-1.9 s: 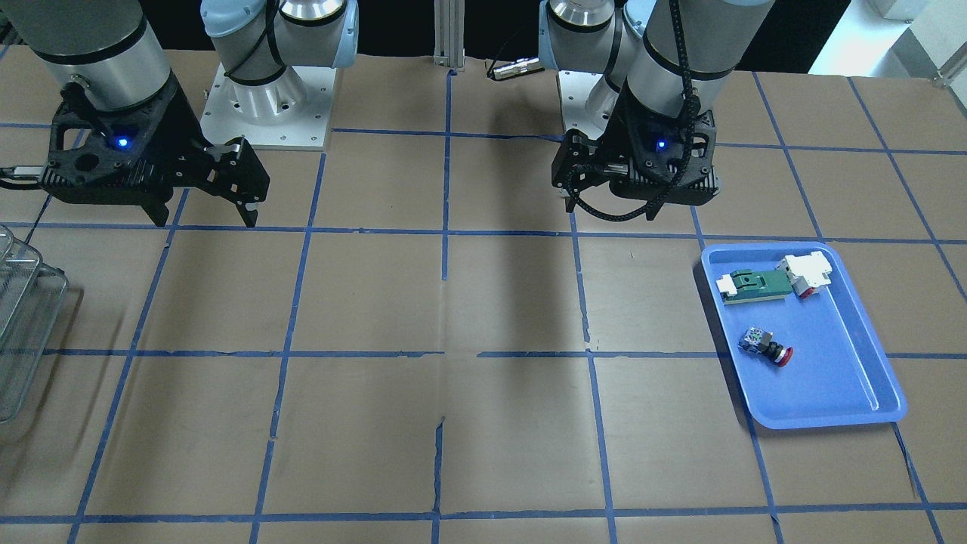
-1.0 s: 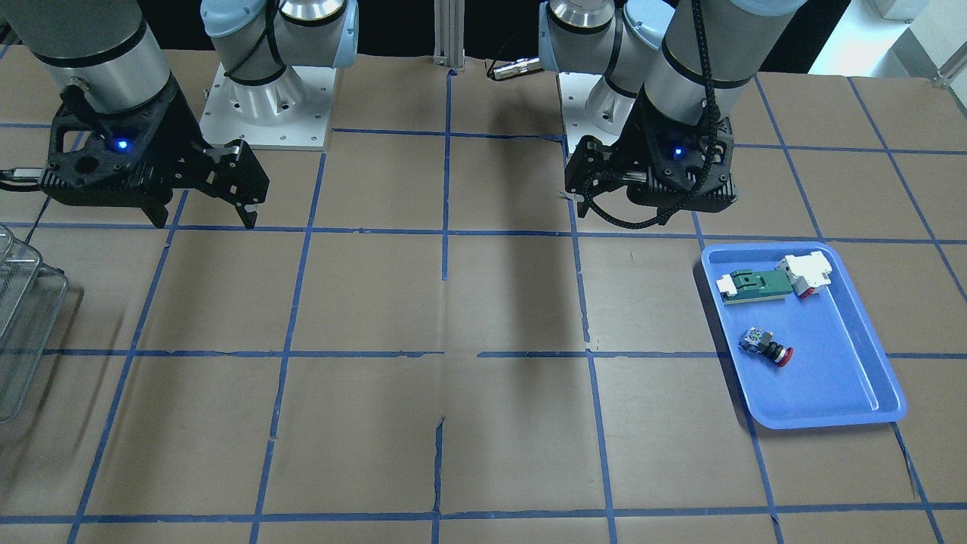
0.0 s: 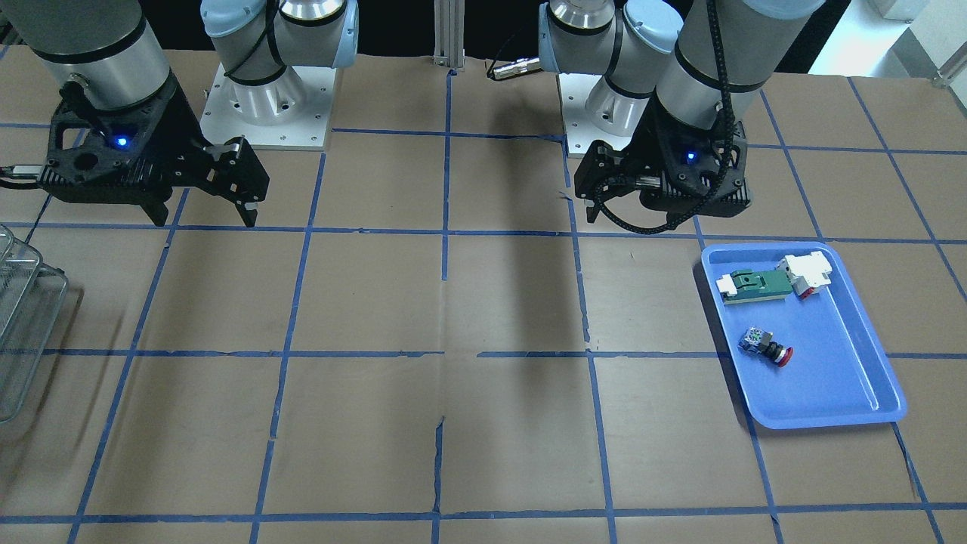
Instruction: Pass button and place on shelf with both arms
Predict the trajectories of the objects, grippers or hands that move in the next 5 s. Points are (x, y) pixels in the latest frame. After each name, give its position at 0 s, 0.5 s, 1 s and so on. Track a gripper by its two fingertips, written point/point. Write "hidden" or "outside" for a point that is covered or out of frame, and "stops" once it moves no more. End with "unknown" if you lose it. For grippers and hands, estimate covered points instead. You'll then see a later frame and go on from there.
robot's left gripper: (665, 226)/(592, 220) (723, 254)/(653, 247) (792, 309)/(733, 312) (808, 360)/(753, 355) (795, 366)/(746, 340) (776, 355)/(734, 324) (774, 352)/(737, 325) (787, 351)/(747, 326) (787, 347)/(746, 324) (787, 345)/(748, 323) (810, 342)/(762, 320)
robot's right gripper: (249, 221)/(166, 220) (250, 221)/(167, 220) (250, 221)/(167, 220) (251, 221)/(168, 221) (251, 221)/(168, 221) (251, 221)/(169, 221) (252, 221)/(169, 220) (252, 221)/(170, 221) (263, 221)/(181, 224) stops

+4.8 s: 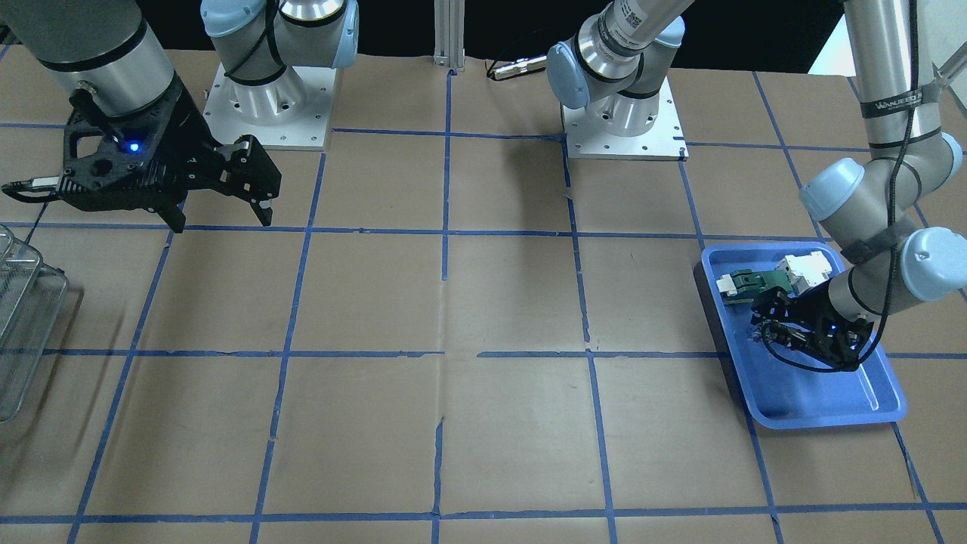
red-capped push button: (771, 338) (773, 338) (775, 337) (776, 338) (777, 340) (755, 337) (684, 322) (608, 304) (525, 281) (443, 259) (348, 207)
robot's left gripper: (802, 343)/(756, 321) (816, 344)/(771, 312) (806, 361)/(780, 314) (797, 369)/(783, 328) (793, 362)/(785, 339) (786, 358)/(777, 334) (717, 343)/(708, 317) (619, 332)/(609, 304) (529, 308)/(520, 279) (442, 275)/(431, 244) (368, 235)/(356, 203)
robot's right gripper: (266, 219)/(185, 226) (267, 220)/(186, 226) (267, 221)/(186, 227) (267, 221)/(186, 227) (268, 222)/(188, 228) (268, 222)/(188, 228) (264, 220)/(182, 231) (258, 195)/(182, 228) (262, 160)/(199, 218) (260, 154)/(220, 218) (258, 149)/(229, 209)

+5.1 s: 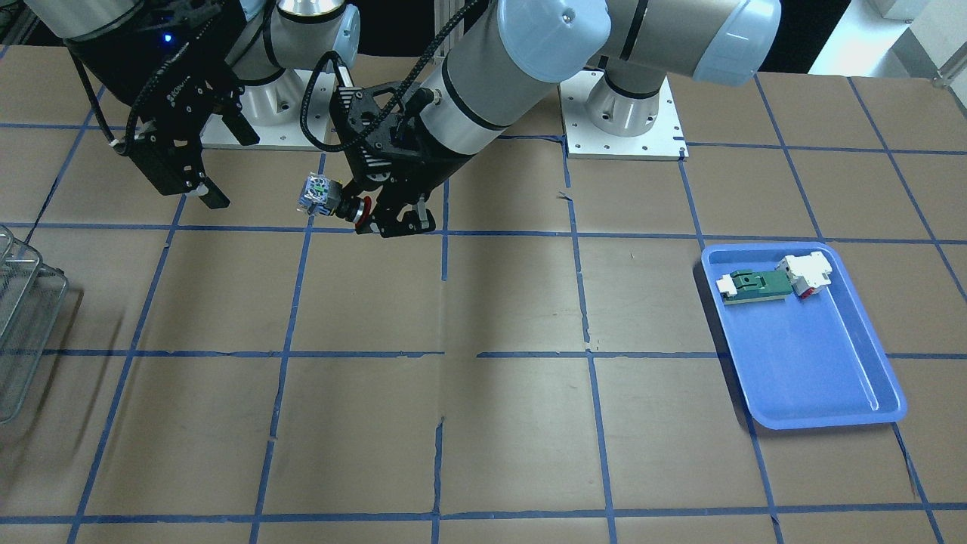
red-capped push button: (331, 198) (308, 170) (294, 155) (288, 145) (285, 132) (283, 124) stops
robot's left gripper: (360, 230)/(348, 198) (332, 200)/(321, 167) (319, 191)/(310, 158) (316, 189)/(308, 155) (311, 179)/(305, 146) (313, 156)/(308, 124) stops
robot's right gripper: (255, 147)/(226, 206) (255, 133)/(223, 191) (264, 118)/(232, 176) (274, 113)/(243, 171) (285, 109)/(254, 167) (286, 112)/(257, 168) (287, 119)/(264, 164) (290, 112)/(269, 156) (292, 112)/(277, 146) (292, 108)/(279, 135) (282, 110)/(269, 137)

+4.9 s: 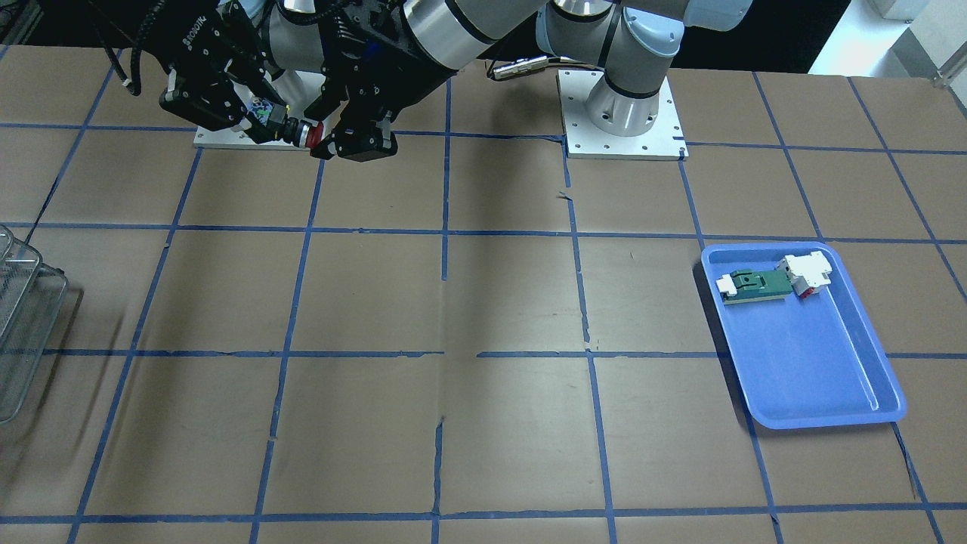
red-capped push button: (283, 121) (230, 153) (177, 184) hidden hidden hidden hidden hidden hidden hidden hidden
robot's left gripper: (315, 156)/(309, 122) (339, 180)/(321, 111) (437, 233)/(400, 171) (567, 252)/(509, 210) (640, 239)/(574, 210) (662, 236)/(592, 220) (665, 228)/(592, 223) (662, 219)/(590, 213) stops
robot's right gripper: (282, 110)/(270, 137) (267, 117)/(254, 144) (168, 175)/(148, 203) outside outside outside outside (19, 237)/outside (177, 204)/(91, 228) (233, 179)/(140, 190) (239, 193)/(150, 196)

